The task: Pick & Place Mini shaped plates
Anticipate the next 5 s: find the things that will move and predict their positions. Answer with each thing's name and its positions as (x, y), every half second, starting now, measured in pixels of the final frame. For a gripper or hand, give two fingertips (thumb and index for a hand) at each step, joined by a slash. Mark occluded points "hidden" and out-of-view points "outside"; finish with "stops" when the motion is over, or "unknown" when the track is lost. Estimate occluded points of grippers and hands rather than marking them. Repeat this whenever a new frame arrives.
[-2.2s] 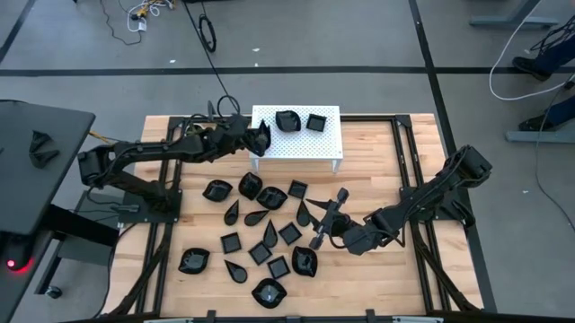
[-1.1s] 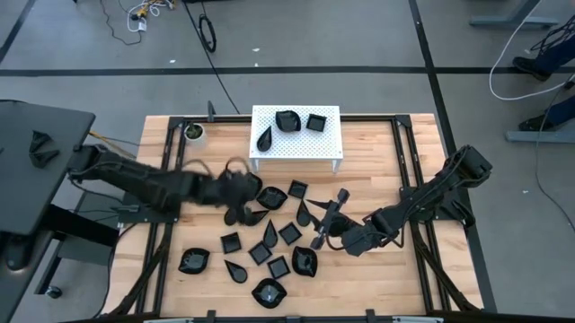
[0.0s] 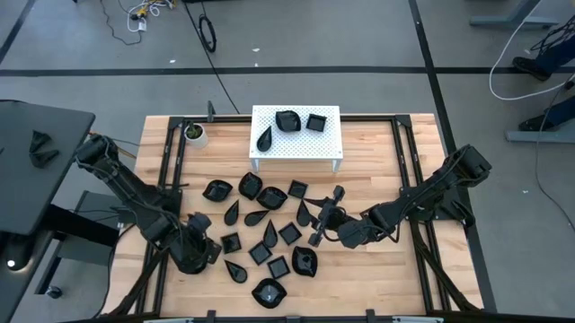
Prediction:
black leaf-shaped dish: (194, 261) (194, 261) hidden hidden hidden (219, 265) (269, 236) (283, 223) (289, 218) (294, 204) (291, 156)
robot's left gripper: (207, 245)/(215, 249) (190, 250)/(198, 255) (195, 245)/(198, 255) (198, 246)/(200, 254) (200, 255)/(200, 256) (217, 255)/(217, 255) (273, 222)/(274, 222) (279, 211)/(280, 212) (283, 210)/(283, 211) (281, 211)/(283, 217) (274, 215)/(277, 223)
robot's right gripper: (299, 208)/(304, 199) (299, 208)/(304, 199) (299, 208)/(303, 199) (299, 208)/(303, 199) (299, 207)/(303, 198) (303, 212)/(307, 204) (302, 227)/(305, 218) (296, 218)/(300, 207) (295, 212)/(297, 206) (299, 187)/(299, 186) (291, 113)/(291, 112)

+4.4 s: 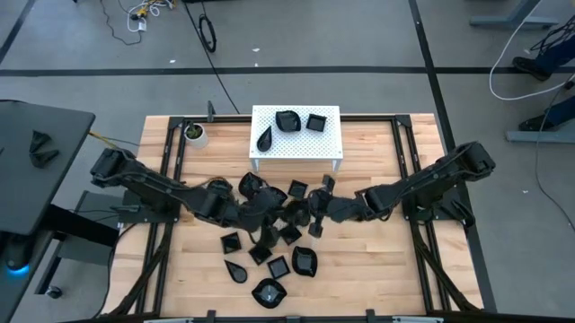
black leaf-shaped dish: (295, 214) (292, 166) (288, 118) (289, 120) (290, 122) stops
black square dish: (289, 233) (289, 233) (289, 233) (289, 233) (289, 233) (289, 233) (289, 233) (289, 233) (289, 233) (289, 228) (301, 188)
robot's left gripper: (284, 209)/(286, 214) (275, 215)/(277, 223) (273, 215)/(276, 223) (273, 215)/(276, 223) (271, 214)/(274, 222) (239, 224)/(243, 231) (238, 224)/(242, 230) (241, 217)/(246, 222) stops
robot's right gripper: (297, 200)/(297, 199) (295, 117)/(295, 117) (288, 107)/(288, 107) (288, 110)/(288, 108) (289, 108)/(290, 99) (298, 194)/(297, 191) (307, 234)/(307, 231) (294, 248)/(290, 242) (296, 243)/(293, 239) (294, 239)/(294, 238) (305, 179)/(305, 179)

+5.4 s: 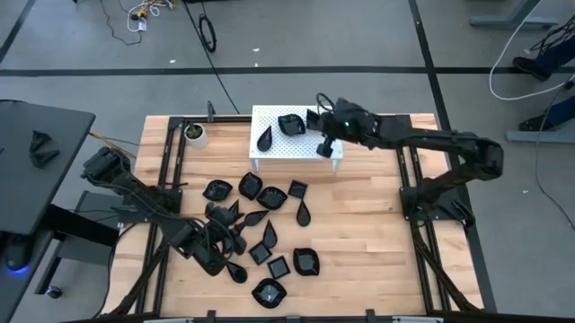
black leaf-shaped dish: (306, 261) (306, 261) (306, 261) (306, 261) (306, 261) (306, 261) (306, 261) (303, 215) (299, 157) (292, 122) (292, 124)
operator's hand: outside outside outside outside outside outside outside outside outside (348, 319)/(341, 308) (335, 321)/(331, 311)
robot's right gripper: (314, 124)/(314, 124) (316, 125)/(316, 124) (321, 124)/(321, 123) (313, 131)/(317, 121) (303, 210)/(302, 199) (311, 251)/(310, 242) (306, 253)/(306, 246) (305, 245)/(305, 245) (305, 130)/(305, 130) (294, 111)/(295, 110) (292, 114)/(293, 107)

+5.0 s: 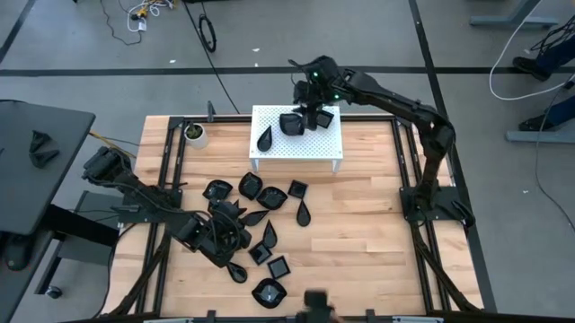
black teardrop dish: (232, 214) (232, 214) (232, 214) (233, 214) (245, 208) (270, 169) (264, 136) stops
robot's left gripper: (247, 209)/(253, 214) (236, 222)/(241, 227) (220, 215)/(226, 217) (228, 212)/(230, 213) (241, 215)/(241, 215) (265, 157)/(266, 157) (260, 137)/(261, 137) (259, 134)/(262, 136) (253, 138)/(258, 141) (234, 187)/(238, 191) (241, 218)/(244, 221)
robot's right gripper: (292, 114)/(293, 107) (289, 200)/(288, 196) (303, 245)/(303, 243) (301, 238)/(301, 237) (301, 238)/(300, 237) (300, 238)/(300, 237) (300, 238)/(300, 237) (300, 238)/(300, 237) (300, 238)/(300, 237) (300, 238)/(300, 237) (296, 216)/(296, 215)

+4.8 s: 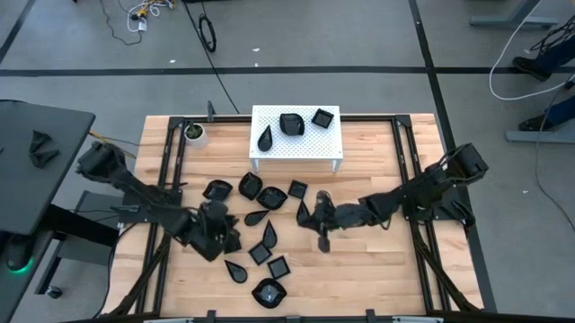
black square dish: (297, 189) (297, 189) (296, 194) (295, 199) (296, 206) (297, 205) (299, 201) (300, 196) (303, 185) (307, 150) (311, 116)
robot's right gripper: (299, 225)/(299, 224) (292, 206)/(293, 202) (293, 200)/(294, 196) (296, 204)/(296, 204) (293, 214)/(293, 209) (295, 214)/(295, 211) (298, 214)/(297, 210) (298, 211)/(298, 211) (307, 185)/(307, 185) (310, 120)/(310, 120) (311, 113)/(311, 113)

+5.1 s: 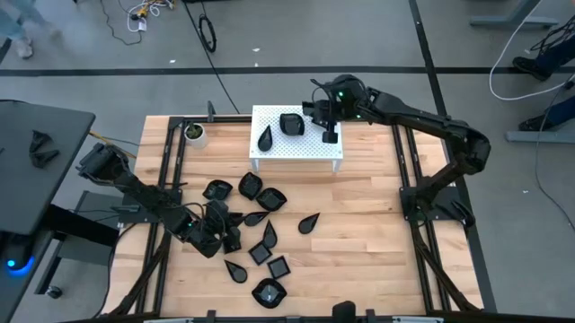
black square dish: (312, 109) (320, 113) (323, 118) stops
passer-by's hand: outside outside outside outside outside (332, 4)/(336, 13) (399, 25)/(401, 34) (493, 88)/(491, 98) outside outside outside
robot's right gripper: (311, 117)/(311, 116) (318, 120)/(318, 119) (320, 119)/(320, 119) (320, 120)/(320, 119) (320, 119)/(321, 119) (320, 123)/(322, 118) (306, 156)/(307, 149) (314, 240)/(314, 236) (316, 224)/(320, 219) (310, 219)/(312, 217) (303, 221)/(303, 221)

